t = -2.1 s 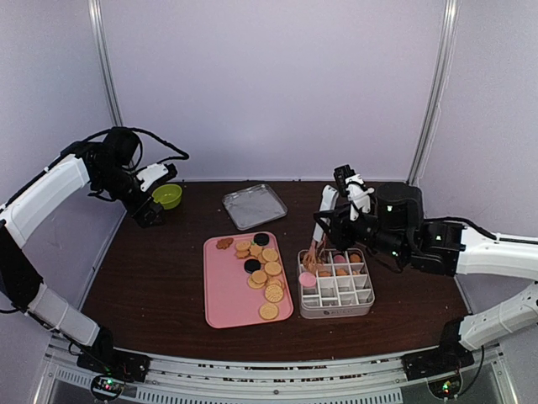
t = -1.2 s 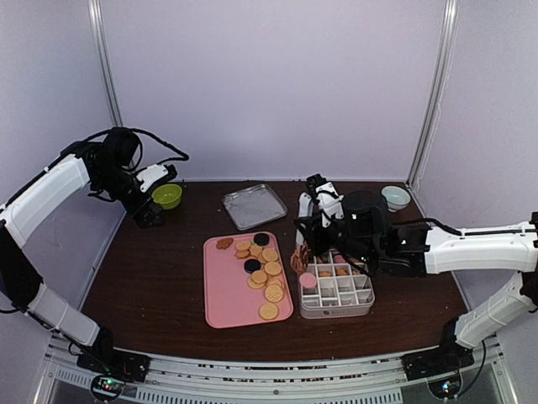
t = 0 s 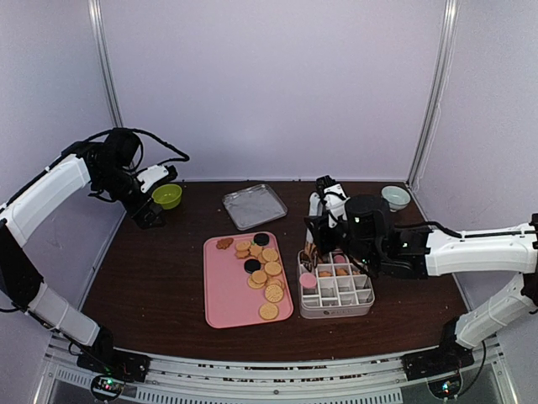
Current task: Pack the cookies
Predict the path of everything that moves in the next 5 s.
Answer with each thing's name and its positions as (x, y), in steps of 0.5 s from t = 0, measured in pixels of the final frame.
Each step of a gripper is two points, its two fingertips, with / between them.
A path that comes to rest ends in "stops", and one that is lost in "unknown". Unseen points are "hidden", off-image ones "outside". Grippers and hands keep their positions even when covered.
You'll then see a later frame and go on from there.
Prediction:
white-handled metal tongs: (312, 231) (320, 235) (320, 229) (262, 194) (239, 200) (245, 207) (246, 213) (251, 217) (257, 221) (264, 227) (265, 231)
pink round cookie: (308, 280) (309, 283) (309, 291) stops
robot's left gripper: (148, 202)/(164, 224) (148, 202)/(164, 224) (148, 200)/(164, 222) (135, 210)/(152, 228) (137, 225)/(154, 242) (141, 222)/(158, 238) stops
robot's right gripper: (306, 219)/(316, 215) (314, 223)/(324, 219) (316, 217)/(326, 213) (259, 179)/(270, 175) (229, 187)/(241, 180) (235, 194)/(249, 187) (234, 204)/(247, 197) (237, 207)/(249, 200) (251, 215)/(264, 209) (256, 225)/(268, 219) (257, 231)/(268, 225)

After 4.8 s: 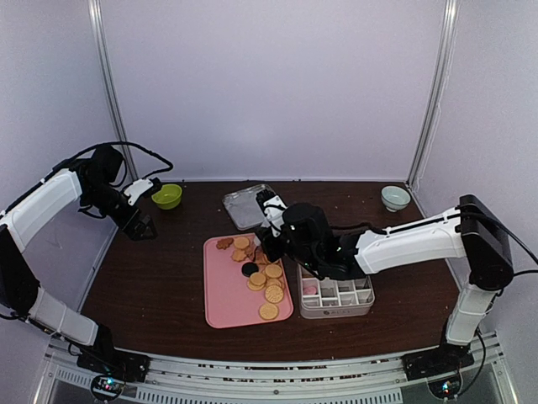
white-handled metal tongs: (266, 231) (265, 232) (260, 224) (280, 211) (330, 239) (342, 251) (344, 251) (345, 249) (343, 254) (342, 246) (344, 249)
tan flower-shaped cookie: (257, 253) (257, 255) (256, 249) (270, 242) (312, 272) (326, 285) (328, 285) (329, 283) (328, 287) stops
robot's right gripper: (256, 230)/(268, 223) (256, 232)/(267, 225) (250, 218)/(261, 212) (275, 199)/(286, 194) (327, 233)/(337, 227) (337, 246)/(347, 241) (340, 246)/(350, 241) (339, 244)/(351, 239) (338, 245)/(351, 238) (336, 237)/(345, 231) (340, 239)/(349, 233)

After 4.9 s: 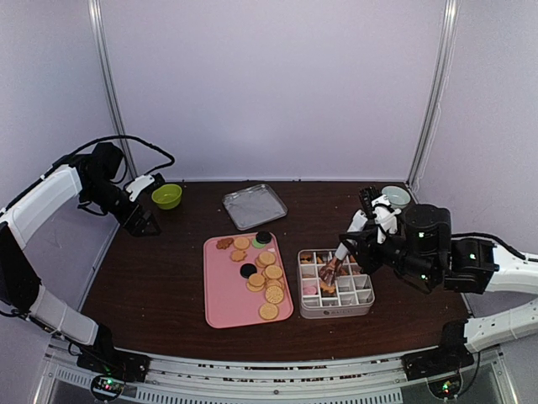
white-handled metal tongs: (345, 247) (340, 256) (342, 250) (304, 226) (244, 221) (229, 227) (221, 223) (215, 219) (222, 214) stops
robot's left gripper: (145, 217)/(159, 233) (146, 218)/(160, 234) (146, 218)/(160, 234) (145, 218)/(160, 235) (136, 221)/(152, 237) (133, 220)/(150, 237) (135, 221)/(151, 238) (158, 220)/(173, 229) (194, 197)/(205, 213) (193, 191)/(210, 204) (194, 204)/(212, 215)
robot's right gripper: (340, 237)/(350, 231) (334, 249)/(343, 243) (336, 242)/(344, 236) (296, 215)/(305, 210) (236, 209)/(246, 202) (221, 210)/(235, 201) (225, 210)/(233, 205) (244, 219)/(253, 214) (277, 215)/(288, 211) (284, 217)/(295, 213) (283, 219)/(293, 216)

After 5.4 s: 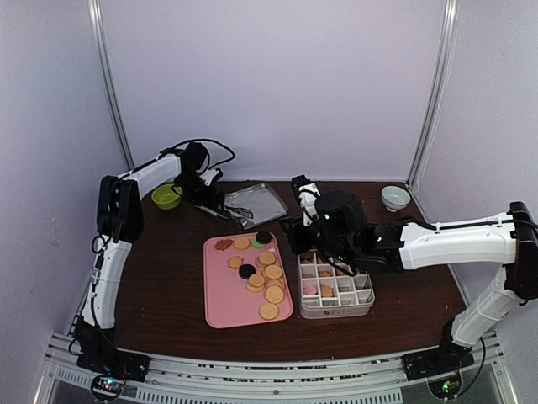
white-handled metal tongs: (224, 214) (222, 214) (216, 214) (214, 215) (213, 215) (213, 215) (213, 215) (213, 215) (211, 215) stops
robot's left gripper: (203, 206)/(224, 211) (205, 207)/(225, 212) (203, 215)/(220, 218) (204, 215)/(211, 216) (203, 211)/(203, 211) (192, 200)/(207, 201) (202, 205)/(223, 204) (207, 210)/(228, 210) (210, 213)/(227, 212) (200, 209)/(210, 208) (204, 209)/(212, 208)

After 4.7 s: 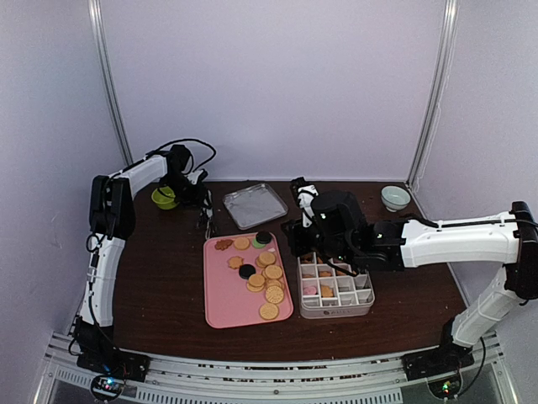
white-handled metal tongs: (207, 214) (206, 214) (201, 209) (200, 185) (208, 177) (217, 180) (221, 176) (228, 175) (232, 174) stops
robot's left gripper: (201, 209)/(211, 208) (204, 209)/(210, 208) (198, 208)/(202, 208) (198, 177)/(200, 177) (206, 180)/(207, 181) (213, 175)/(214, 177) (218, 171)/(219, 173) (215, 170)/(223, 180) (209, 203)/(211, 213) (211, 209)/(209, 212) (209, 211)/(209, 211)
robot's right gripper: (282, 226)/(288, 225) (283, 226)/(289, 224) (282, 228)/(288, 226) (266, 194)/(282, 193) (241, 162)/(253, 166) (234, 170)/(243, 173) (235, 170)/(241, 173) (241, 168)/(241, 169) (244, 164)/(244, 165) (238, 162)/(239, 162) (242, 170)/(249, 174)

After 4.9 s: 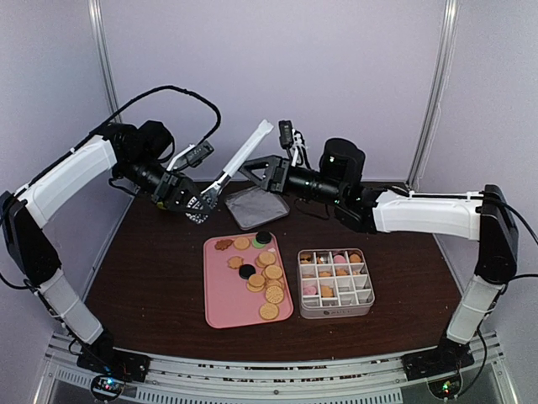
white-handled metal tongs: (231, 172) (231, 170) (231, 174) (230, 180) (231, 192) (232, 203) (233, 214) (232, 219) (233, 228) (234, 230) (257, 217)
tan flower-shaped cookie: (235, 262) (235, 262) (235, 262) (235, 262) (235, 262) (235, 262) (235, 262) (235, 262) (234, 263) (233, 264) (252, 255)
robot's left gripper: (210, 211)/(210, 211) (211, 211)/(211, 211) (207, 215)/(207, 215) (207, 220)/(207, 221) (200, 211)/(199, 223) (113, 179)/(136, 195) (125, 197)/(146, 213) (133, 204)/(153, 218) (134, 204)/(154, 217) (134, 202)/(154, 216) (135, 198)/(154, 211)
robot's right gripper: (239, 166)/(246, 169) (243, 154)/(247, 158) (236, 153)/(238, 157) (232, 158)/(233, 161) (234, 178)/(238, 180) (230, 197)/(238, 195) (224, 208)/(235, 203) (223, 210)/(235, 206) (223, 219)/(236, 213) (226, 220)/(234, 217) (252, 196)/(260, 193)

